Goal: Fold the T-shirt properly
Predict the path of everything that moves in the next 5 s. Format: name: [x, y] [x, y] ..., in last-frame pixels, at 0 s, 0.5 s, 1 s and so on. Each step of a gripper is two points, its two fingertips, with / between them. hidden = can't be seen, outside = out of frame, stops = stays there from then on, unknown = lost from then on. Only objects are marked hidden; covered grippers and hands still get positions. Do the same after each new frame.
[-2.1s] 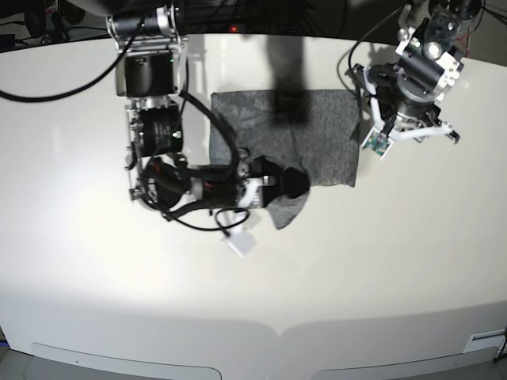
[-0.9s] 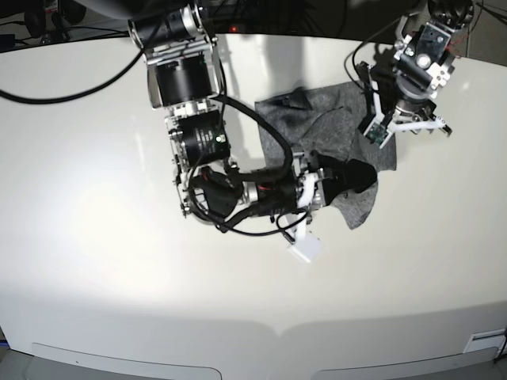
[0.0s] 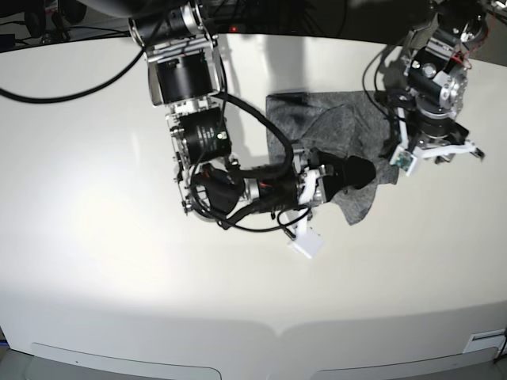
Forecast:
grey T-shirt: [331, 146] [332, 144] [332, 143] [333, 142] [333, 142] [333, 142] [338, 147] [355, 155] [369, 158] stops
robot's left gripper: [435, 161]/[424, 153] [453, 191]/[440, 184] [454, 194]/[441, 187] [452, 192]/[439, 185] [436, 188]/[422, 182] [360, 163]/[345, 156] [371, 164]/[360, 157] [409, 184]/[399, 176] [408, 183]/[397, 175] [375, 151]/[363, 142] [385, 139]/[374, 131]
robot's right gripper: [376, 189]/[375, 190] [378, 181]/[377, 182] [398, 155]/[397, 156] [430, 142]/[421, 155] [347, 243]/[334, 254] [213, 206]/[200, 213] [210, 209]/[197, 217] [210, 209]/[198, 217] [212, 209]/[200, 217] [233, 210]/[220, 217] [232, 206]/[220, 214]

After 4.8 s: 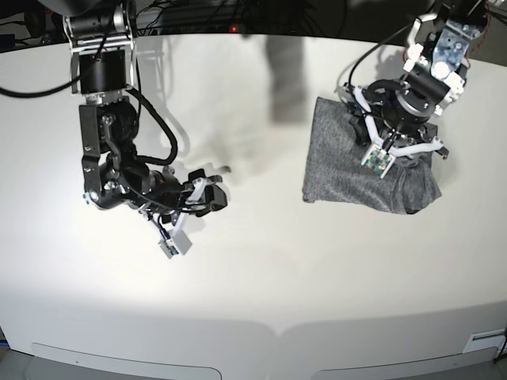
grey T-shirt: [369, 158] [377, 159] [384, 159] [391, 160] [392, 160] [393, 161] [398, 164] [404, 170] [408, 173] [408, 173] [403, 172]
robot's left gripper: [377, 154]/[365, 146] [408, 148]/[397, 141] [412, 166]/[400, 159] [440, 162]/[429, 156] [465, 191]/[455, 184] [446, 161]/[435, 154] [428, 154]/[417, 147] [451, 191]/[441, 185] [445, 151]/[435, 145] [446, 149]/[436, 143] [435, 149]/[425, 143]
robot's right gripper: [233, 210]/[220, 217] [232, 207]/[220, 214] [232, 207]/[220, 214] [232, 206]/[220, 214] [232, 207]/[220, 214] [252, 210]/[240, 217] [256, 209]/[243, 216] [256, 208]/[244, 215] [278, 213]/[265, 220] [384, 193]/[372, 206] [385, 154]/[376, 168]

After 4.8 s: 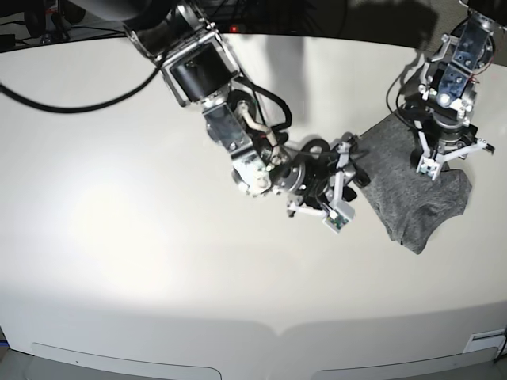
grey T-shirt: [408, 173] [395, 170] [387, 168] [387, 168] [387, 168] [387, 168] [383, 171] [371, 178] [359, 185] [347, 187] [326, 188]
robot's left gripper: [444, 149]/[434, 143] [438, 150]/[428, 144] [447, 141]/[437, 135] [422, 200]/[410, 194] [400, 200]/[388, 193] [411, 204]/[384, 190] [404, 216]/[367, 202] [401, 194]/[369, 184] [361, 190]/[328, 182] [344, 188]/[311, 181] [329, 202]/[297, 193]
robot's right gripper: [391, 180]/[381, 194] [384, 117]/[376, 131] [351, 105]/[343, 120] [284, 183]/[271, 193] [264, 179]/[251, 188] [264, 178]/[252, 187] [264, 177]/[252, 187] [263, 175]/[251, 185] [263, 175]/[251, 185] [210, 224]/[197, 230] [147, 242]/[133, 244]

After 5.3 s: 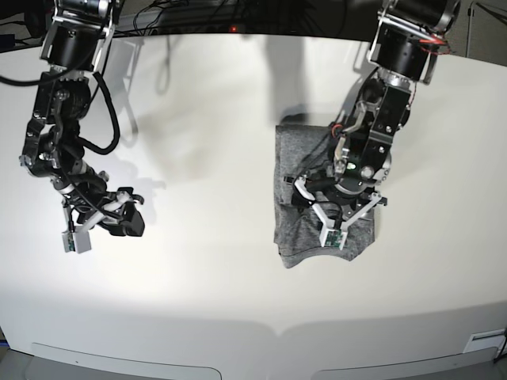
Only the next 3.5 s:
robot's left gripper: [330, 213]/[297, 204] [344, 260]/[306, 247] [402, 186]/[364, 165] [450, 81]/[413, 65] outside outside outside outside
robot's right gripper: [148, 241]/[134, 243] [149, 236]/[135, 238] [101, 174]/[86, 178] [57, 72]/[43, 77] outside outside outside [140, 6]/[129, 6]

